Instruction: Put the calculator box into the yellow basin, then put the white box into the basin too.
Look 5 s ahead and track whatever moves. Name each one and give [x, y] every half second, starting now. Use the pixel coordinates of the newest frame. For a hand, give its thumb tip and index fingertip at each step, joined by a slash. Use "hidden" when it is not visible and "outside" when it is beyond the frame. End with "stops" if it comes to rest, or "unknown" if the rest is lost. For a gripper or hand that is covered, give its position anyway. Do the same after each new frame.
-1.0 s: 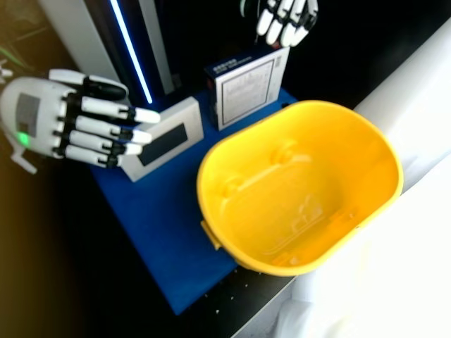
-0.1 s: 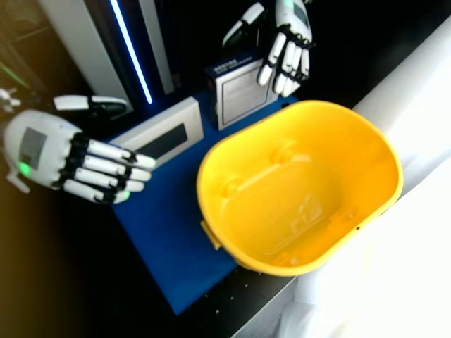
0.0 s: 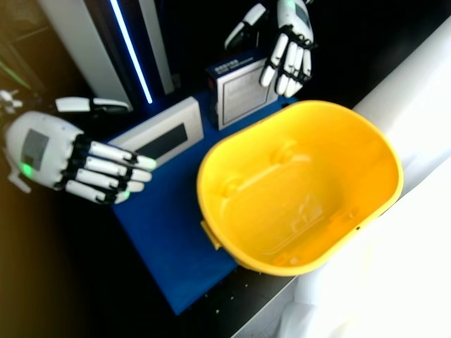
dark blue and white calculator box: [248, 87] [250, 87] [245, 76] [268, 35] [292, 37] [317, 103] [320, 156] [312, 204] [319, 211] [315, 209] [315, 208]
white box with gray rectangle: [158, 139] [151, 134] [156, 124] [157, 127] [159, 129] [163, 127] [163, 127] [167, 118] [161, 82] [163, 57] [169, 53]
left robot hand: [130, 108]/[156, 165] [127, 137]/[154, 154] [123, 127]/[157, 145] [127, 130]/[158, 149] [131, 132]/[161, 150] [136, 132]/[167, 148] [137, 131]/[167, 147] [141, 124]/[172, 139] [130, 89]/[165, 102] [125, 62]/[166, 74] [127, 55]/[171, 68]
right robot hand: [226, 48]/[264, 85] [244, 58]/[257, 85] [244, 46]/[255, 70] outside outside [321, 56]/[347, 75] [321, 106]/[347, 134] [312, 125]/[400, 171] [360, 85]/[450, 88] [399, 84]/[450, 108] [398, 113]/[450, 145]

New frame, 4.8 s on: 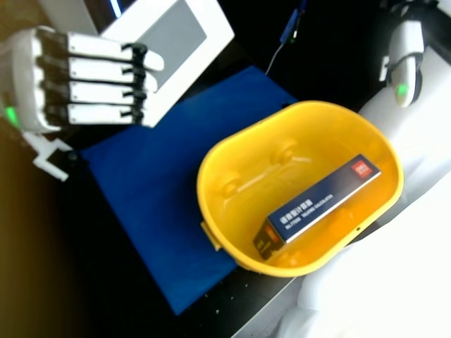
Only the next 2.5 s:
dark blue and white calculator box: [315, 208] [315, 208] [316, 208] [318, 210] [322, 216] [322, 216]
white box with gray rectangle: [162, 47] [180, 63] [204, 84] [249, 126] [259, 166] [254, 161]
left robot hand: [121, 51]/[163, 63] [136, 62]/[181, 76] [160, 78]/[206, 93] [222, 114]/[263, 126] [271, 139]/[351, 155] [236, 92]/[341, 80]
right robot hand: [402, 106]/[450, 137] [393, 124]/[450, 158] [385, 137]/[450, 172] [386, 129]/[450, 160] [388, 114]/[450, 137] [384, 75]/[450, 95]

